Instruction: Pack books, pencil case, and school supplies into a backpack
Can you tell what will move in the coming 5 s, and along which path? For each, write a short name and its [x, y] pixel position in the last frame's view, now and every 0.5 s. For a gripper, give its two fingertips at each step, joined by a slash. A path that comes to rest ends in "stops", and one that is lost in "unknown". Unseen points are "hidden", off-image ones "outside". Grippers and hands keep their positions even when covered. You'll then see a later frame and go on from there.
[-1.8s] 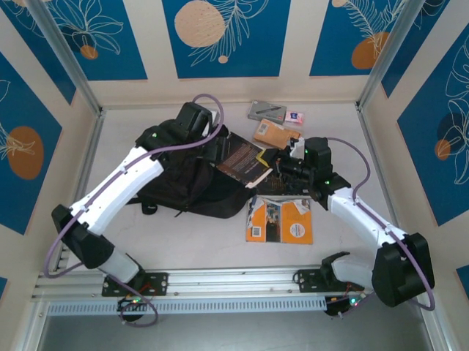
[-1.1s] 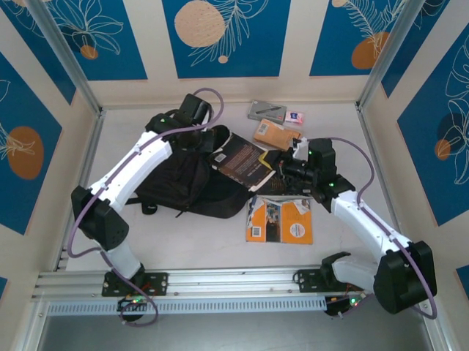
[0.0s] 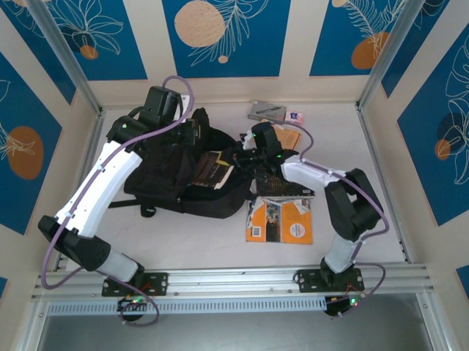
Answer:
black backpack: [188, 168] [192, 168] [192, 173] [192, 177] [185, 177] [182, 178] [183, 180] [183, 180] [183, 180] [180, 178] [169, 168]
dark brown book: [203, 169] hidden hidden hidden [165, 178] hidden hidden hidden hidden hidden hidden
left gripper: [200, 130]/[199, 133] [199, 127]/[198, 130] [199, 137]/[198, 140] [199, 146]/[198, 149] [181, 150]/[180, 153] [192, 159]/[189, 163] [223, 171]/[218, 176] [239, 197]/[231, 200] [253, 226]/[241, 227] [235, 226]/[230, 224] [231, 205]/[226, 206]
right gripper: [217, 160]/[219, 163] [192, 156]/[193, 159] [212, 155]/[216, 162] [232, 155]/[238, 165] [253, 170]/[259, 179] [277, 180]/[283, 189] [302, 187]/[308, 196] [296, 191]/[305, 200] [282, 196]/[293, 204] [287, 195]/[297, 205] [288, 199]/[300, 208]

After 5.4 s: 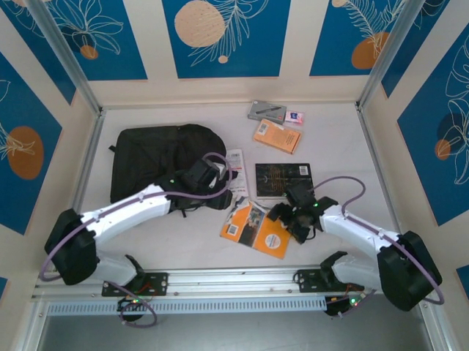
large orange book with torn cover: [259, 227] [252, 220] [251, 217] [249, 215] [248, 213] [248, 213] [242, 215] [237, 217] [237, 217] [237, 214] [238, 214]
black book with gold lettering: [284, 181] [284, 181] [286, 178] [289, 176] stops
flat white stationery packet: [236, 173] [235, 173] [237, 168] [239, 161] [242, 155] stops
left gripper: [230, 200]/[223, 203] [230, 236]/[223, 233] [231, 228]/[225, 225] [233, 216]/[227, 215] [233, 207]/[227, 207] [224, 215]/[218, 216] [223, 218]/[217, 219] stops
right gripper: [268, 214]/[282, 224] [261, 206]/[275, 216] [257, 208]/[271, 217] [252, 211]/[267, 219] [249, 212]/[264, 219] [256, 199]/[268, 207] [250, 201]/[263, 209] [246, 209]/[261, 216] [246, 209]/[262, 217] [242, 208]/[258, 219] [236, 207]/[250, 217]

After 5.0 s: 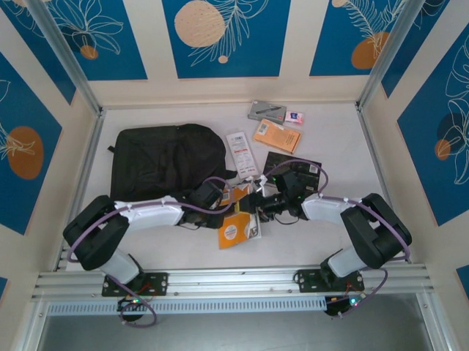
large orange book with torn cover: [238, 214] [244, 213] [247, 202] [244, 200] [242, 201] [236, 193] [225, 176] [222, 168] [232, 168] [247, 172] [276, 187]
left gripper: [224, 220]/[219, 220] [227, 219]/[221, 221] [230, 212]/[226, 216] [234, 199]/[229, 206] [233, 198]/[232, 201] [228, 191]/[227, 194] [218, 178]/[217, 181] [212, 172]/[211, 176] [212, 173]/[207, 180] [211, 170]/[203, 179] [215, 155]/[209, 162]
right gripper: [235, 207]/[250, 216] [248, 209]/[254, 213] [254, 203]/[256, 207] [253, 204]/[256, 208] [252, 205]/[256, 212] [246, 204]/[252, 214] [232, 205]/[240, 213] [221, 196]/[227, 203] [236, 191]/[239, 196] [253, 189]/[255, 192] [277, 198]/[278, 202]

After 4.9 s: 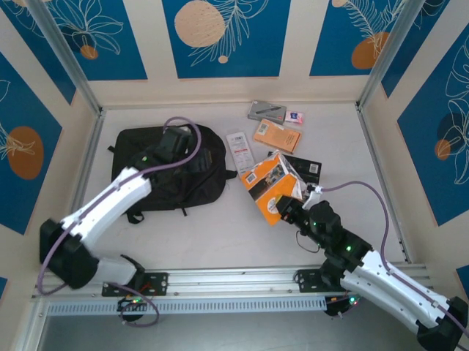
black backpack: [167, 167] [167, 167] [167, 168] [167, 169] [175, 177] [178, 185] [179, 187] [181, 188] [182, 187] stops
large orange book with torn cover: [274, 187] [281, 189] [281, 191] [281, 194] [276, 187] [255, 187] [225, 191] [196, 178] [174, 174] [170, 172] [171, 172]
left gripper: [210, 159]/[204, 165] [234, 141]/[225, 150] [228, 147]/[222, 153] [222, 153]/[220, 156] [212, 154]/[211, 157] [201, 157]/[200, 160] [201, 156]/[200, 159] [203, 156]/[202, 159] [203, 154]/[202, 157] [202, 153]/[201, 156] [192, 153]/[191, 156]
right gripper: [276, 198]/[277, 202] [282, 198]/[284, 202] [283, 199]/[285, 203] [284, 200]/[286, 204] [281, 195]/[283, 198] [264, 195]/[266, 198] [235, 193]/[237, 196] [207, 176]/[209, 179] [187, 173]/[190, 176] [192, 169]/[198, 177] [212, 164]/[221, 174]

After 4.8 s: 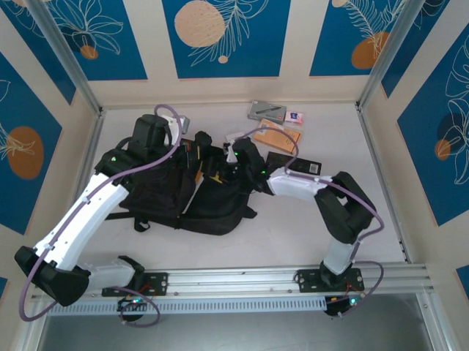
black backpack: [185, 186] [185, 184] [182, 181] [168, 175] stops
large orange book with torn cover: [171, 172] hidden [167, 176] [152, 171] hidden hidden hidden hidden hidden hidden hidden
black book with gold lettering: [291, 173] [291, 173] [291, 173] [291, 173] [292, 176] [294, 178] [295, 180] [299, 177] stops
flat white stationery packet: [242, 155] [242, 155] [242, 155] [242, 155] [244, 165] [247, 176] [248, 184] [248, 184] [247, 184] [242, 183] [240, 184]
left gripper: [199, 152]/[199, 155] [180, 154]/[179, 156] [163, 154]/[161, 156] [155, 147]/[154, 150] [156, 148]/[155, 151] [157, 150]/[155, 153] [158, 151]/[157, 154] [167, 150]/[166, 153] [173, 150]/[172, 153] stops
right gripper: [201, 165]/[210, 177] [229, 162]/[237, 170] [253, 150]/[262, 158] [240, 143]/[250, 151] [240, 159]/[252, 167] [240, 175]/[254, 183] [244, 183]/[260, 192] [249, 177]/[263, 184] [245, 174]/[260, 182] [239, 174]/[253, 183] [241, 181]/[245, 185]

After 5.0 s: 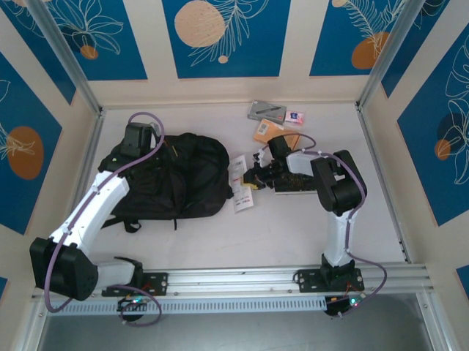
black backpack: [169, 177] [169, 177] [171, 180] [178, 184] [184, 188] [191, 192] [190, 189] stops
flat white stationery packet: [240, 184] [262, 165] [250, 148] [245, 155] [240, 162] [234, 169] [221, 174] [207, 179] [195, 184] [190, 184] [189, 184]
left gripper: [176, 151]/[175, 154] [180, 151]/[179, 154] [190, 146]/[189, 149] [189, 147]/[188, 150] [188, 148]/[188, 151] [188, 148]/[187, 151] [189, 146]/[188, 149] [191, 144]/[190, 147] [192, 142]/[191, 145] [192, 146]/[191, 149] [194, 155]/[193, 158]
right gripper: [241, 181]/[245, 185] [262, 165]/[264, 169] [247, 154]/[249, 157] [243, 158]/[245, 162] [238, 162]/[241, 166] [234, 167]/[237, 170] [219, 171]/[223, 174] [204, 175]/[208, 178] [192, 177]/[198, 181] [211, 173]/[220, 182] [258, 165]/[267, 174]

